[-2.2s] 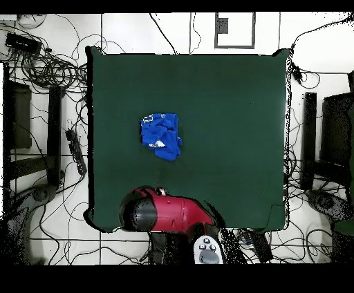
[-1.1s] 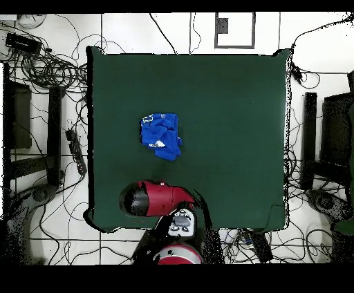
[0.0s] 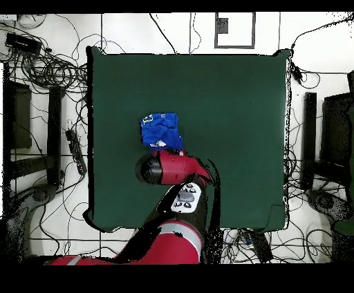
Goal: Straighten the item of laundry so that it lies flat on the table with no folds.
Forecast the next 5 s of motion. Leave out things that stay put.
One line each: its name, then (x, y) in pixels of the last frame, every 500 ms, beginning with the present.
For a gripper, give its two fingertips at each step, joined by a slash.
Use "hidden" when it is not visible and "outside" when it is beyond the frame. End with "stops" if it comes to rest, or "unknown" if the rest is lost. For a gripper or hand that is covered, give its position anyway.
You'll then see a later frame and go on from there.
blue printed T-shirt: (161, 134) (161, 133) (161, 133) (161, 133) (158, 132) (158, 124) (159, 112) (161, 103) (164, 102) (170, 134) (179, 189)
gripper: (174, 154)/(184, 153) (178, 154)/(188, 153) (177, 154)/(187, 154) (164, 153)/(174, 153) (150, 149)/(161, 148) (144, 141)/(154, 139) (146, 120)/(156, 118) (147, 107)/(157, 107) (153, 105)/(153, 105) (160, 119)/(160, 119) (169, 186)/(169, 186)

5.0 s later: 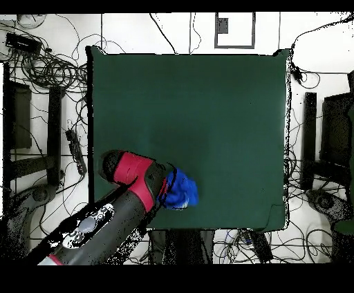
blue printed T-shirt: (179, 189) (204, 173) (212, 112) (225, 126) (214, 125) (206, 126) (203, 127) (202, 129) stops
gripper: (170, 204)/(171, 204) (196, 161)/(196, 161) (211, 123)/(211, 123) (217, 136)/(218, 137) (199, 134)/(199, 134) (191, 133)/(193, 134) (183, 133)/(192, 137) (181, 131)/(190, 135) (169, 122)/(179, 128) (179, 119)/(188, 126) (192, 124)/(201, 131)

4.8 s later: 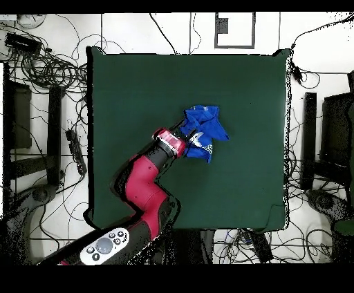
blue printed T-shirt: (202, 130) (202, 130) (202, 130) (202, 130) (202, 131) (201, 131) (198, 130) (195, 129) (192, 127) stops
gripper: (185, 121)/(194, 127) (196, 127)/(205, 133) (207, 131)/(215, 139) (217, 137)/(225, 144) (223, 136)/(231, 142) (209, 137)/(217, 143) (203, 134)/(212, 139) (190, 128)/(199, 133) (182, 123)/(191, 130) (198, 126)/(206, 134) (216, 135)/(224, 142)

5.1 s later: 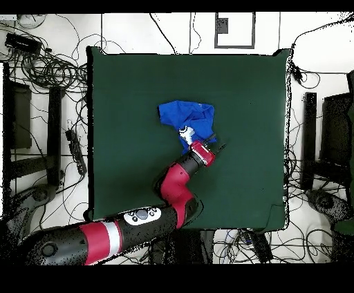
blue printed T-shirt: (191, 127) (191, 127) (191, 126) (192, 125) (193, 121) (188, 118) (180, 114) (171, 111) (174, 112) (177, 119) (177, 131)
gripper: (217, 135)/(225, 142) (211, 132)/(219, 139) (202, 123)/(211, 130) (201, 112)/(210, 117) (204, 105)/(214, 108) (194, 102)/(204, 104) (181, 97)/(191, 99) (175, 96)/(184, 98) (184, 100)/(184, 100) (190, 117)/(190, 117) (185, 132)/(185, 132)

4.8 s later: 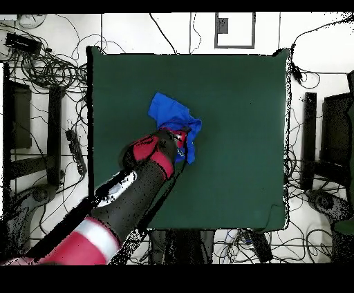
blue printed T-shirt: (176, 126) (177, 138) (196, 148) (235, 154) (261, 151) (257, 144) (251, 142) (245, 140) (232, 140) (216, 133) (207, 131)
gripper: (189, 128)/(189, 128) (183, 138)/(183, 138) (202, 149)/(202, 149) (236, 159)/(236, 159) (274, 157)/(274, 157) (273, 146)/(273, 146) (258, 142)/(258, 142) (242, 140)/(242, 140) (219, 133)/(219, 133) (194, 124)/(194, 124) (184, 126)/(184, 126)

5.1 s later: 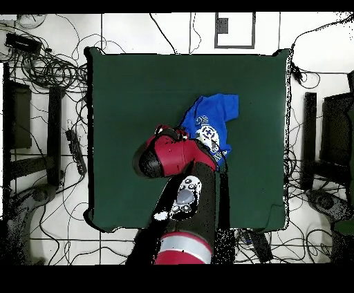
blue printed T-shirt: (206, 131) (194, 133) (173, 147) (158, 171) (159, 169) stops
gripper: (182, 127)/(182, 127) (165, 131)/(165, 131) (145, 156)/(145, 156) (132, 191)/(132, 191) (138, 168)/(139, 171) (136, 163)/(138, 173) (129, 159)/(131, 170) (131, 158)/(131, 170) (157, 162)/(156, 174) (166, 162)/(167, 174) (154, 171)/(156, 181)

